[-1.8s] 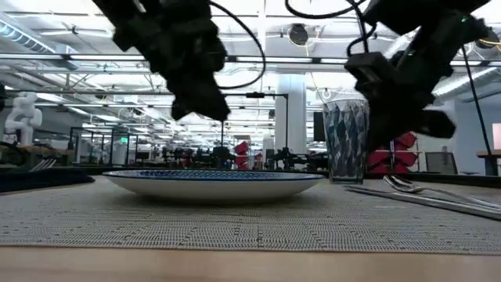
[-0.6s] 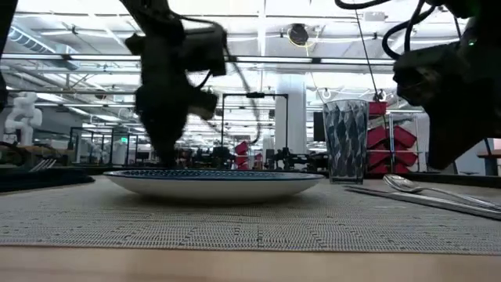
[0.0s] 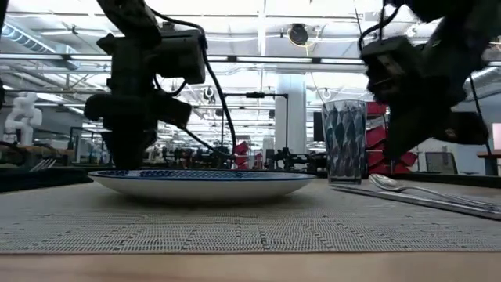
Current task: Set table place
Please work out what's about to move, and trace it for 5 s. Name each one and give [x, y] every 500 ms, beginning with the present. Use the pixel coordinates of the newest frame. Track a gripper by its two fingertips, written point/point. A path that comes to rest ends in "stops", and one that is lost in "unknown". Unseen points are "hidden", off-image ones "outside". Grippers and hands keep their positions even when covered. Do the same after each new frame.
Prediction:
white plate with blue pattern: [202, 186] [217, 187] [232, 188] stops
grey woven placemat: [244, 217] [249, 218] [254, 220] [254, 220] [254, 220] [254, 220] [253, 221] [251, 225] stops
silver table knife: [421, 201] [429, 201] [442, 202] [445, 202] [445, 201] [445, 201] [444, 201] stops
silver spoon: [421, 190] [432, 191] [448, 191] [452, 190] [451, 190] [451, 190] [449, 190] stops
left gripper: [123, 177]/[129, 175] [138, 178]/[144, 176] [152, 178]/[157, 176] [154, 178]/[160, 176] [154, 178]/[160, 176] [154, 178]/[160, 176] [151, 178]/[157, 177] [144, 179]/[149, 177] [147, 175]/[153, 173] [146, 157]/[151, 155] [75, 144]/[80, 143]
right gripper: [391, 161]/[384, 157] [370, 176]/[365, 172] [390, 191]/[383, 187] [396, 194]/[389, 190] [390, 173]/[384, 169] [382, 145]/[377, 141] [377, 138]/[372, 133] [377, 137]/[371, 132] [374, 134]/[369, 129] [366, 117]/[361, 111] [375, 98]/[370, 93]

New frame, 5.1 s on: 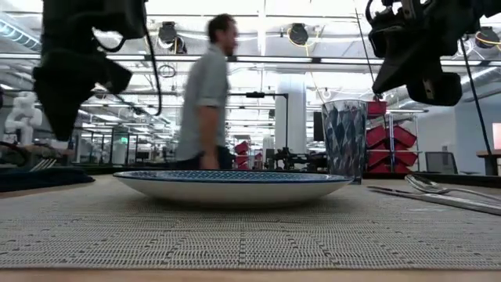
left gripper: [61, 142]/[66, 140] [33, 160]/[37, 157] [6, 178]/[9, 174] [2, 183]/[8, 179] [11, 178]/[18, 175] [57, 158]/[64, 155] [123, 170]/[130, 167] [125, 185]/[131, 183] [137, 184]/[143, 182] [191, 78]/[198, 69] [214, 44]/[221, 34]
right gripper: [377, 95]/[372, 89] [386, 104]/[381, 99] [396, 114]/[391, 109] [398, 116]/[393, 111] [397, 112]/[392, 108] [390, 99]/[385, 94] [381, 99]/[377, 95] [381, 99]/[378, 95] [382, 99]/[378, 95] [370, 60]/[367, 55] [366, 0]/[366, 0]

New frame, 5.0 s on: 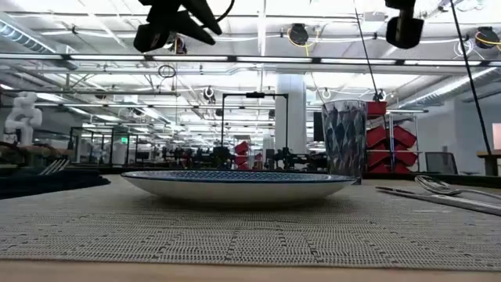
faceted drinking glass: [344, 141] [344, 141] [344, 141] [344, 141] [370, 137] [372, 139] stops
left gripper: [214, 44]/[221, 34] [213, 48]/[219, 39] [199, 61]/[206, 52] [189, 68]/[196, 60] [184, 73]/[191, 64] [180, 75]/[188, 67] [177, 76]/[185, 69] [176, 78]/[184, 70] [176, 78]/[184, 70] [200, 59]/[207, 50] [195, 42]/[201, 33]
right gripper: [366, 0]/[366, 0] [358, 53]/[356, 47] [349, 78]/[347, 69] [343, 120]/[337, 113] [366, 124]/[365, 117] [367, 124]/[366, 117] [368, 124]/[367, 117] [369, 107]/[365, 99] [353, 45]/[348, 34] [354, 12]/[352, 0] outside

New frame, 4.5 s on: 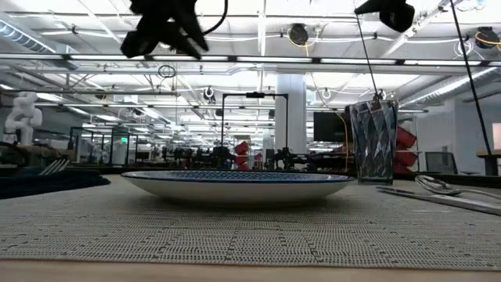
left gripper: [200, 59]/[207, 50] [195, 42]/[201, 33] [189, 26]/[194, 17] [183, 8]/[184, 1] [160, 15]/[158, 4] [147, 44]/[144, 34] [143, 70]/[141, 60] [142, 76]/[140, 66] [141, 82]/[139, 72] [139, 90]/[138, 80] [139, 95]/[137, 85]
right gripper: [354, 12]/[352, 0] outside outside outside outside outside outside [393, 5]/[408, 0] [394, 23]/[406, 8] [391, 38]/[403, 21] [389, 46]/[401, 28]

